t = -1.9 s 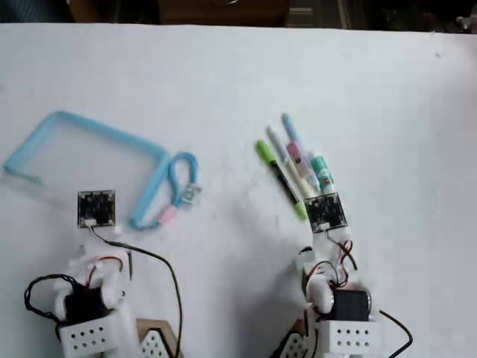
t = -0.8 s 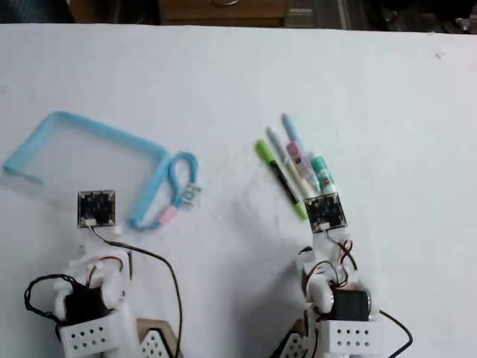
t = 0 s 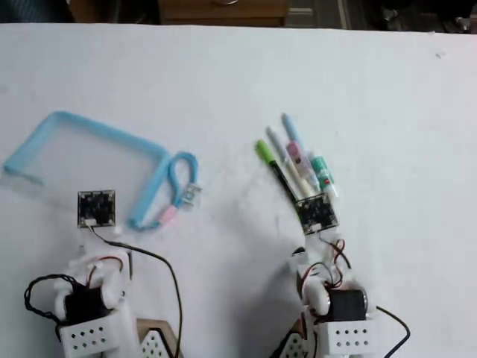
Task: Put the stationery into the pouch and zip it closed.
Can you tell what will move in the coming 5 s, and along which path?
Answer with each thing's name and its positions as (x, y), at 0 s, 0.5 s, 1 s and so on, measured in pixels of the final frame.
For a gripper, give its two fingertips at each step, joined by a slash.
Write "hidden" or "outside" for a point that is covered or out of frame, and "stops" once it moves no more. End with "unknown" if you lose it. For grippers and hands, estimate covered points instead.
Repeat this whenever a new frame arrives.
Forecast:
clear pouch with blue zipper: (91, 168) (91, 168) (91, 168) (91, 168) (91, 168) (91, 168) (91, 168) (91, 168) (91, 168) (100, 137) (143, 144)
left gripper: (110, 249)/(119, 249) (110, 249)/(119, 249) (110, 249)/(119, 249) (97, 245)/(107, 243) (45, 211)/(66, 201) (66, 215)/(95, 209) (101, 216)/(143, 215) (118, 213)/(146, 218) (119, 213)/(132, 216) (91, 199)/(121, 195) (60, 198)/(107, 185)
right gripper: (310, 248)/(300, 251) (282, 248)/(272, 253) (278, 221)/(268, 227) (208, 183)/(192, 186) (186, 178)/(161, 183) (188, 182)/(173, 186) (193, 173)/(182, 177) (196, 169)/(187, 172) (197, 167)/(188, 170) (187, 107)/(177, 110) (147, 54)/(136, 56)

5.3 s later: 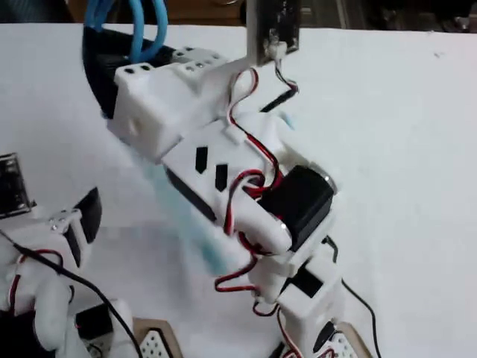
clear pouch with blue zipper: (198, 183) (160, 186) (148, 163) (141, 147) (144, 147) (137, 149) (130, 151) (113, 159) (119, 175) (151, 175) (160, 178)
left gripper: (37, 209)/(97, 187) (36, 213)/(95, 192) (31, 186)/(98, 165) (45, 172)/(114, 150) (74, 170)/(145, 152) (101, 166)/(170, 154) (98, 166)/(150, 154) (104, 170)/(121, 169) (89, 204)/(100, 204) (57, 206)/(75, 203) (38, 170)/(74, 154)
right gripper: (97, 28)/(85, 29) (96, 58)/(86, 60) (110, 25)/(99, 25) (120, 44)/(109, 45) (127, 62)/(117, 63) (118, 44)/(108, 45) (118, 44)/(107, 45) (118, 44)/(107, 45) (118, 44)/(107, 45) (124, 34)/(113, 35) (131, 53)/(120, 54)

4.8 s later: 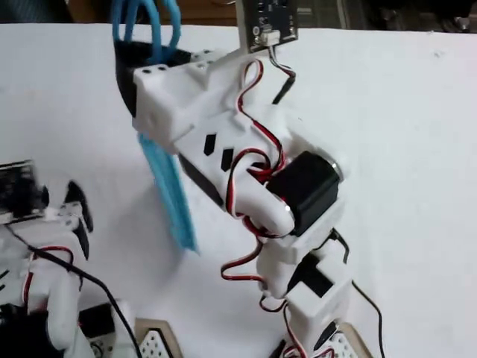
clear pouch with blue zipper: (164, 183) (153, 170) (159, 170) (177, 168) (180, 168) (185, 169) (191, 170) (192, 170) (195, 170) (208, 171) (181, 175)
left gripper: (45, 186)/(73, 180) (28, 145)/(75, 116) (41, 89)/(89, 74) (78, 86)/(126, 79) (105, 89)/(151, 83) (110, 87)/(156, 82) (110, 85)/(155, 80) (122, 85)/(148, 82) (125, 91)/(146, 91) (109, 96)/(153, 98) (62, 106)/(107, 100)
right gripper: (126, 41)/(115, 42) (139, 71)/(128, 72) (143, 68)/(133, 70) (151, 64)/(140, 66) (151, 64)/(140, 66) (151, 64)/(140, 65) (151, 63)/(141, 65) (151, 64)/(141, 65) (159, 60)/(149, 61) (192, 41)/(182, 43) (159, 48)/(149, 49)

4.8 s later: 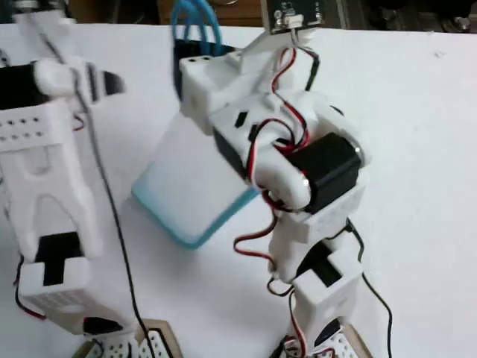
clear pouch with blue zipper: (200, 175) (153, 175) (141, 170) (139, 168) (140, 168) (120, 153) (107, 146) (91, 137) (81, 136) (91, 140) (104, 142)
left gripper: (78, 88)/(124, 84) (39, 132)/(82, 124) (35, 144)/(78, 134) (59, 150)/(112, 139) (89, 154)/(137, 146) (89, 144)/(109, 141) (82, 140)/(94, 137) (63, 128)/(75, 125) (51, 126)/(63, 122) (57, 131)/(72, 127) (64, 135)/(81, 131)
right gripper: (185, 40)/(174, 42) (121, 59)/(110, 60) (141, 64)/(131, 66) (157, 62)/(147, 64) (163, 58)/(153, 61) (176, 50)/(166, 53) (197, 42)/(187, 45) (204, 78)/(194, 83) (203, 107)/(193, 112) (187, 76)/(178, 82) (190, 29)/(181, 34)

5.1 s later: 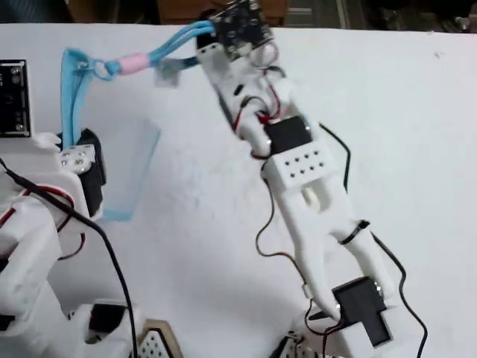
clear pouch with blue zipper: (105, 142) (136, 195) (200, 205) (185, 207) (169, 208) (148, 212) (142, 212) (197, 186) (121, 181) (121, 185) (125, 191)
left gripper: (65, 135)/(83, 131) (92, 139)/(151, 131) (30, 108)/(99, 85) (30, 104)/(93, 84) (30, 101)/(86, 83) (30, 98)/(82, 83) outside outside outside outside (1, 171)/(40, 149)
right gripper: (208, 13)/(199, 18) (208, 2)/(198, 7) (199, 19)/(190, 24) (169, 37)/(160, 43) (138, 54)/(129, 62) (119, 54)/(110, 63) (118, 26)/(109, 34) (125, 1)/(112, 5) (120, 8)/(111, 17) (133, 12)/(124, 20) (140, 14)/(132, 21)

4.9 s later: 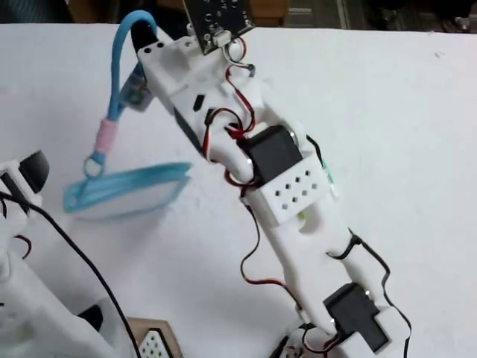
clear pouch with blue zipper: (126, 192) (121, 187) (121, 187) (121, 188) (120, 187) (114, 182) (114, 174) (115, 164) (119, 163) (124, 163) (129, 163)
left gripper: (1, 172)/(42, 150) (0, 169)/(34, 146) (11, 177)/(49, 153) (21, 186)/(64, 160) (31, 191)/(77, 165) (37, 180)/(79, 163) (45, 160)/(75, 150) (53, 139)/(70, 134) (54, 138)/(78, 132) (53, 143)/(90, 135) (52, 148)/(101, 137)
right gripper: (139, 14)/(131, 22) (142, 13)/(134, 21) (151, 24)/(143, 31) (160, 35)/(151, 42) (165, 42)/(156, 49) (152, 39)/(143, 46) (180, 39)/(171, 45) (218, 39)/(208, 45) (226, 38)/(215, 43) (225, 36)/(215, 41) (225, 33)/(215, 38)

